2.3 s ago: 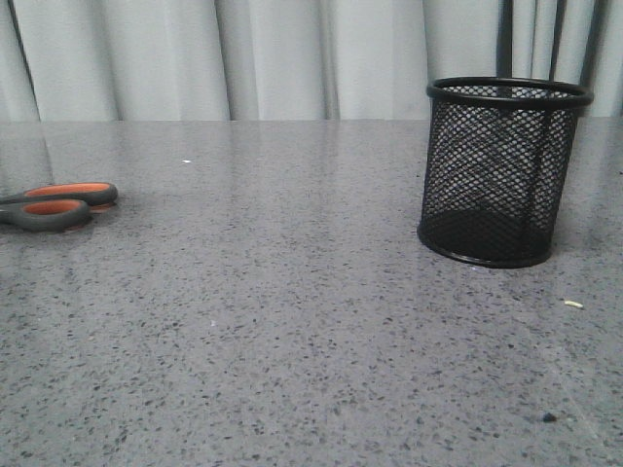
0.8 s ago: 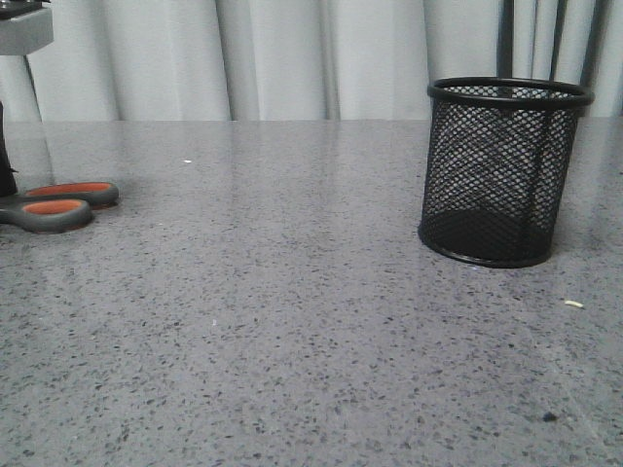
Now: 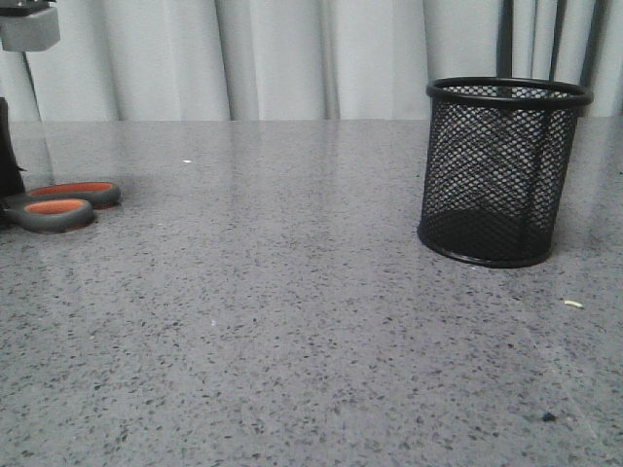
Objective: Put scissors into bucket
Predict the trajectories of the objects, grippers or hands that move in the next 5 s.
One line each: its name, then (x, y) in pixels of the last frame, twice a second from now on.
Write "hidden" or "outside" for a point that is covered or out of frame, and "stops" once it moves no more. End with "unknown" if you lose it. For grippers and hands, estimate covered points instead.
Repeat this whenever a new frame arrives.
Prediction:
grey and orange scissors: (41, 206) (43, 206) (43, 193) (46, 58) hidden hidden hidden hidden hidden hidden (529, 26)

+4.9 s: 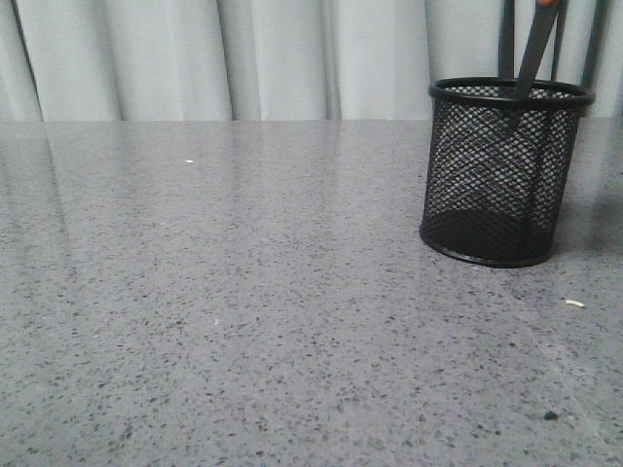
grey and orange scissors: (541, 18) (482, 56) (504, 64) (525, 71) (547, 78) stops
black mesh bucket: (499, 172) (494, 166) (492, 165) (490, 163) stops

